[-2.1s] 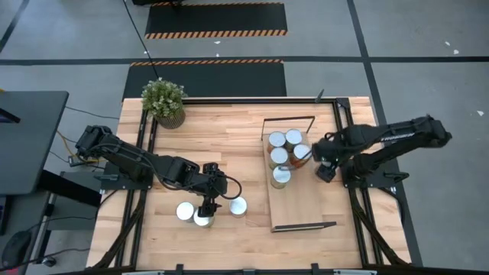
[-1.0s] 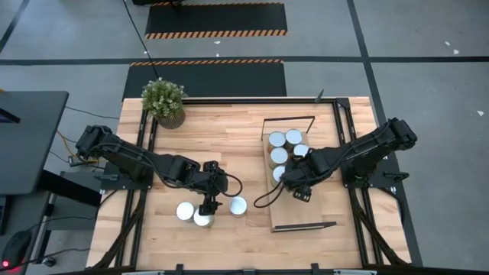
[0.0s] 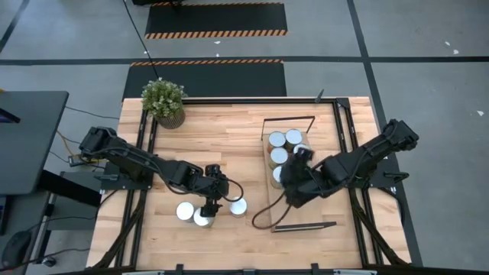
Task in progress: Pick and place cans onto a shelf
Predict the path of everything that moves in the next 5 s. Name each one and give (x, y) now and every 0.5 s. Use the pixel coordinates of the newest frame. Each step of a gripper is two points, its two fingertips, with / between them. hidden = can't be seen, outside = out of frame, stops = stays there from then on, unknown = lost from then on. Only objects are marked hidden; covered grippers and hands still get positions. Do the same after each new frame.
orange can with silver lid: (238, 207) (247, 208) (254, 209) hidden hidden hidden hidden hidden hidden hidden hidden
robot's left gripper: (224, 184)/(223, 205) (237, 185)/(235, 205) (240, 178)/(239, 198) (224, 167)/(224, 189) (217, 163)/(218, 185) (217, 164)/(217, 185) (216, 165)/(217, 186) stops
robot's right gripper: (284, 184)/(289, 163) (260, 199)/(260, 177) (255, 209)/(252, 189) (251, 214)/(247, 194) (254, 215)/(250, 195) (252, 222)/(248, 201) (254, 219)/(250, 199) (257, 214)/(254, 197) (259, 209)/(256, 191) (282, 207)/(281, 188) (301, 205)/(303, 187)

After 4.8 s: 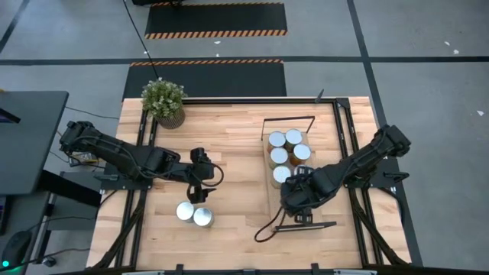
pale can with silver lid: (186, 212) (186, 212) (186, 212) (186, 212) (186, 212) (186, 212) (186, 210) (187, 199) (226, 194) (262, 195) (280, 197)
robot's left gripper: (216, 167)/(217, 189) (216, 168)/(216, 190) (216, 174)/(215, 195) (207, 200)/(202, 221) (180, 205)/(180, 226) (172, 203)/(176, 221) (187, 203)/(188, 222) (187, 193)/(189, 208) (223, 183)/(224, 199) (263, 188)/(264, 203) (279, 191)/(281, 206)
robot's right gripper: (296, 207)/(297, 189) (302, 205)/(305, 185) (302, 200)/(305, 181) (274, 193)/(275, 171) (256, 197)/(257, 175) (256, 197)/(256, 175) (256, 198)/(256, 176) (261, 196)/(261, 174) (279, 185)/(279, 162) (289, 171)/(291, 148) (291, 176)/(292, 152)

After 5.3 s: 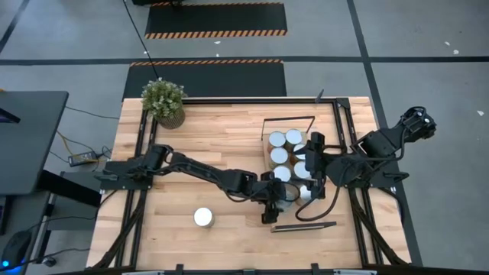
green can with silver lid: (204, 218) (204, 218) (204, 218) hidden (204, 218) (210, 218) (227, 219) (254, 212) (274, 211) (279, 213) (281, 214)
robot's left gripper: (282, 192)/(283, 210) (285, 191)/(285, 211) (263, 192)/(263, 213) (219, 213)/(220, 235) (184, 214)/(189, 233) (204, 213)/(207, 230) (220, 214)/(223, 229) (251, 205)/(253, 220) (272, 206)/(272, 222) (276, 207)/(277, 223) (277, 208)/(277, 228)

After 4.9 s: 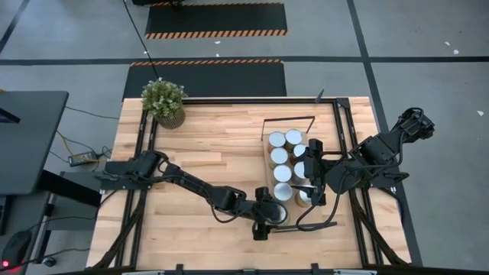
robot's left gripper: (277, 209)/(277, 228) (274, 207)/(274, 227) (262, 204)/(262, 221) (262, 206)/(261, 220) (259, 199)/(258, 209) (255, 186)/(254, 194) (249, 178)/(249, 183) (225, 159)/(225, 161) (203, 145)/(203, 145) (193, 143)/(193, 144) (190, 141)/(190, 141)
robot's right gripper: (292, 187)/(291, 163) (292, 187)/(291, 163) (290, 189)/(289, 166) (294, 192)/(293, 170) (301, 188)/(299, 166) (312, 190)/(305, 169) (318, 185)/(311, 165) (316, 178)/(309, 159) (312, 168)/(308, 149) (309, 160)/(306, 143) (305, 151)/(306, 134)

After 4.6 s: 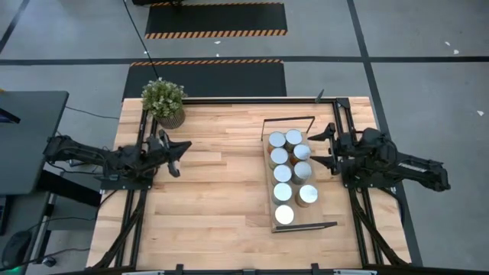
robot's right gripper: (309, 157)/(307, 139) (304, 152)/(305, 135) (305, 144)/(306, 137) (305, 139)/(305, 136) (311, 126)/(311, 126) stops

